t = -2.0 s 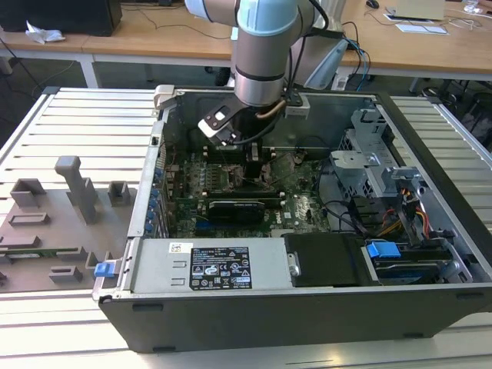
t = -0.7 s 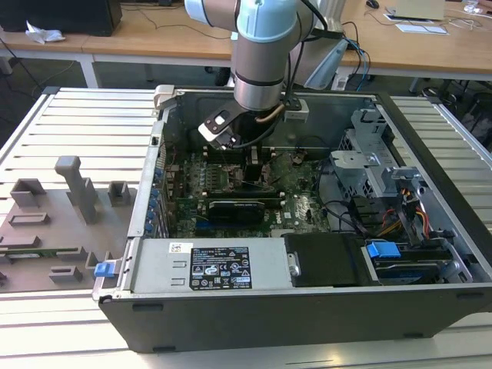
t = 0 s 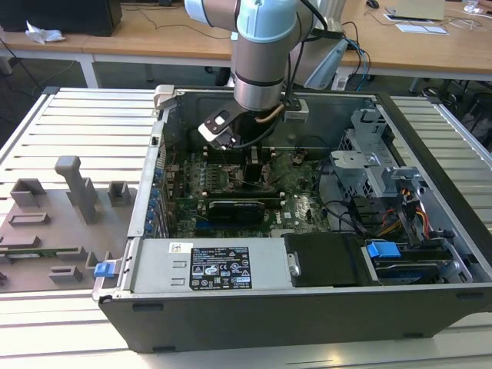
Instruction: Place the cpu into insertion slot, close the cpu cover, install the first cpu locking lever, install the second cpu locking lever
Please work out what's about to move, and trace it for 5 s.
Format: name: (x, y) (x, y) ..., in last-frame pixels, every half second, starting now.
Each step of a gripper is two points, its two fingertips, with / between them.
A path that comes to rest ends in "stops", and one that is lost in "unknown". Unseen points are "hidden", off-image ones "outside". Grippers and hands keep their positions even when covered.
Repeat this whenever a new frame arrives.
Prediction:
gripper: (248, 188)/(246, 171) (247, 188)/(245, 170) (246, 187)/(244, 169) (246, 187)/(244, 169) (246, 184)/(244, 167) (246, 179)/(245, 167) (245, 175)/(245, 173) (246, 167)/(246, 167) (247, 160)/(247, 160) (247, 154)/(247, 154) (248, 150)/(247, 150)

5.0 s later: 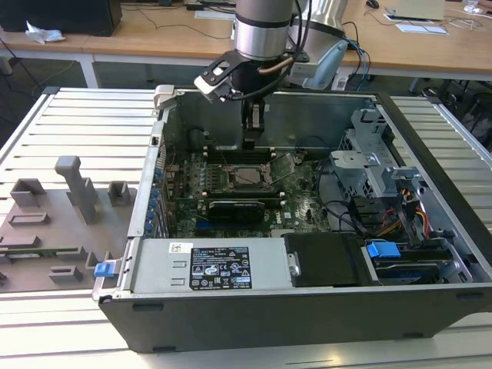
gripper: (248, 150)/(247, 150) (248, 144)/(248, 144) (249, 136)/(249, 136) (249, 130)/(249, 130) (249, 130)/(249, 129) (249, 129)/(249, 129) (251, 129)/(251, 129) (259, 129)/(259, 129) (271, 129)/(271, 129) (285, 129)/(285, 129) (291, 129)/(291, 129)

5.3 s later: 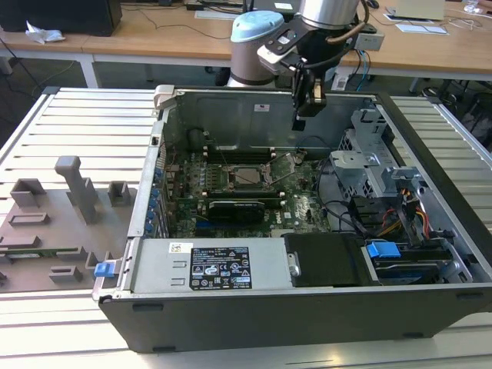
gripper: (296, 129)/(295, 129) (298, 130)/(298, 130) (297, 133)/(297, 132) (297, 135)/(297, 135) (296, 137)/(296, 137) (296, 140)/(296, 139) (298, 143)/(298, 143) (303, 145)/(303, 145) (304, 149)/(304, 149) (304, 152)/(304, 152) (303, 156)/(303, 156)

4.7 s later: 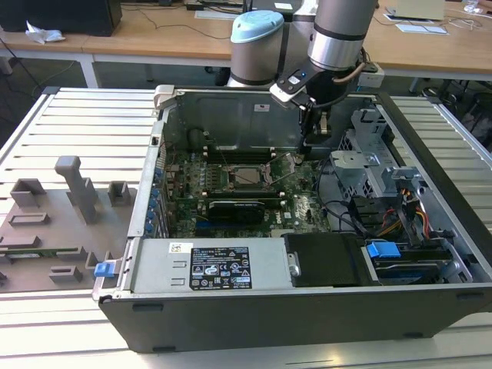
metal CPU cover frame: (280, 169) (280, 169) (279, 169) (276, 168) (274, 167) (271, 166) (269, 165) (267, 165) (264, 165) (252, 173) (248, 176)
gripper: (304, 154)/(303, 153) (303, 159)/(302, 158) (302, 162)/(302, 162) (298, 163)/(298, 163) (293, 163)/(293, 163) (288, 163)/(288, 163) (282, 163)/(282, 163) (278, 163)/(278, 163) (274, 163)/(274, 163) (270, 163)/(270, 163) (262, 168)/(262, 168)

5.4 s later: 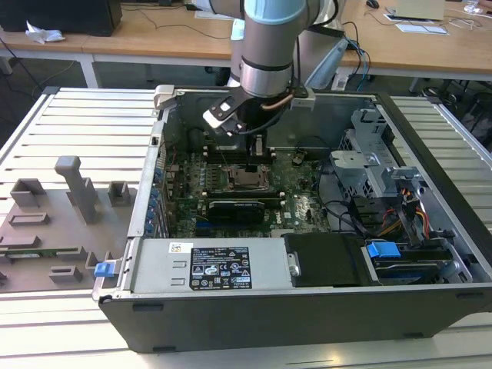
gripper: (246, 172)/(246, 172) (234, 174)/(234, 173) (230, 175)/(230, 175) (232, 176)/(232, 176) (237, 175)/(237, 175) (247, 174)/(247, 174) (249, 174)/(249, 173) (250, 169)/(250, 169) (250, 171)/(250, 170) (251, 174)/(251, 173) (252, 160)/(252, 160)

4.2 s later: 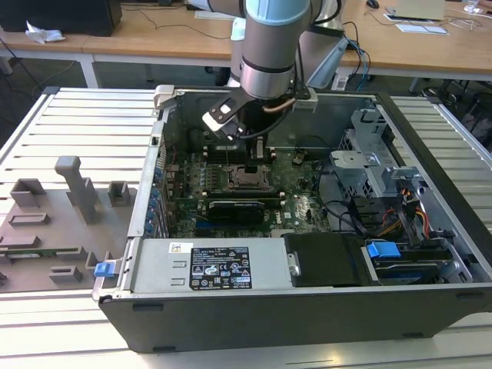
gripper: (250, 173)/(250, 172) (251, 171)/(251, 171) (253, 157)/(252, 156) (253, 152)/(253, 152) stops

